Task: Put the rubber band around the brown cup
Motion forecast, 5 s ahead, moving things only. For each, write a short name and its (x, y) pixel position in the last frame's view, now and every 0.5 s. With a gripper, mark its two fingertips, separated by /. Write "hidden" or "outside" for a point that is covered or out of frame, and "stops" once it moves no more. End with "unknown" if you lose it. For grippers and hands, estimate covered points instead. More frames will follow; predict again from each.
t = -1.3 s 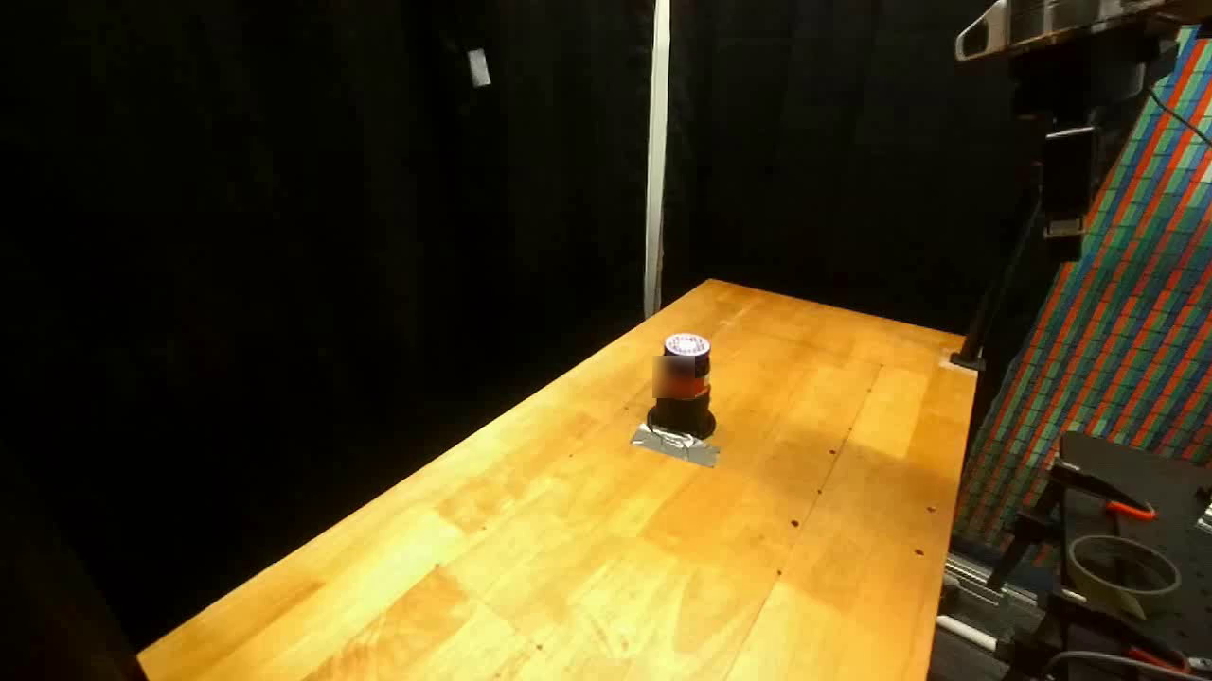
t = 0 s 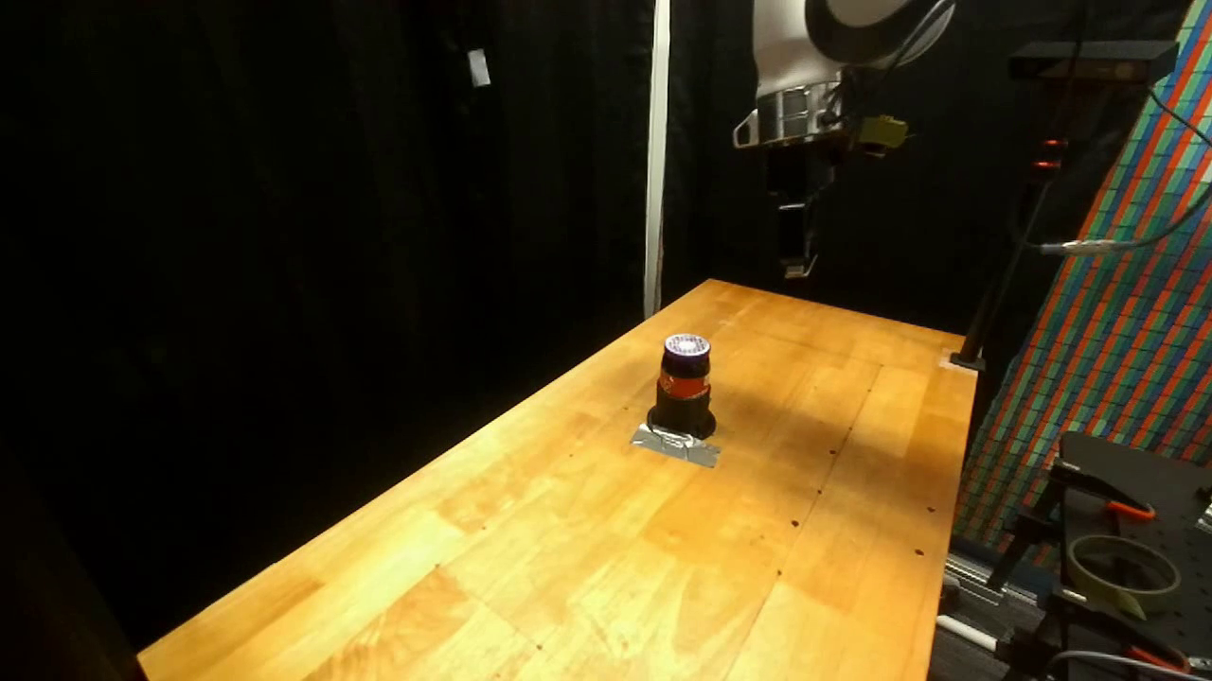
thin rubber band: (805, 269) (737, 306) (676, 340) (664, 348) (679, 350) (687, 352) (694, 357) (690, 365) (691, 368) (706, 367) (725, 361)
gripper: (808, 275)/(800, 293) (728, 306)/(717, 323) (683, 326)/(669, 343) (674, 342)/(657, 364) (695, 351)/(680, 374) (707, 354)/(699, 377) (717, 349)/(711, 373) (720, 356)/(717, 385) (707, 362)/(705, 388) (744, 378)/(744, 385) (785, 365)/(785, 372)

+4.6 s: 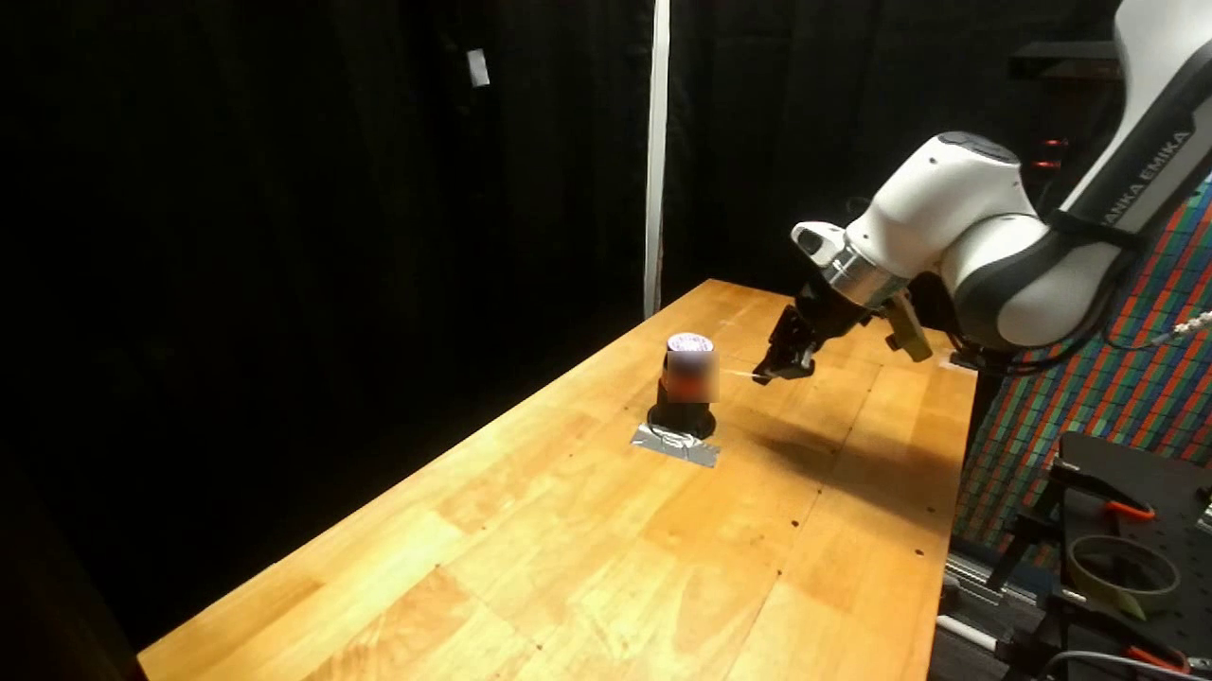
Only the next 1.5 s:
gripper: (755, 378)/(756, 383) (785, 366)/(786, 373) (770, 375)/(771, 382) (725, 325)/(723, 332)

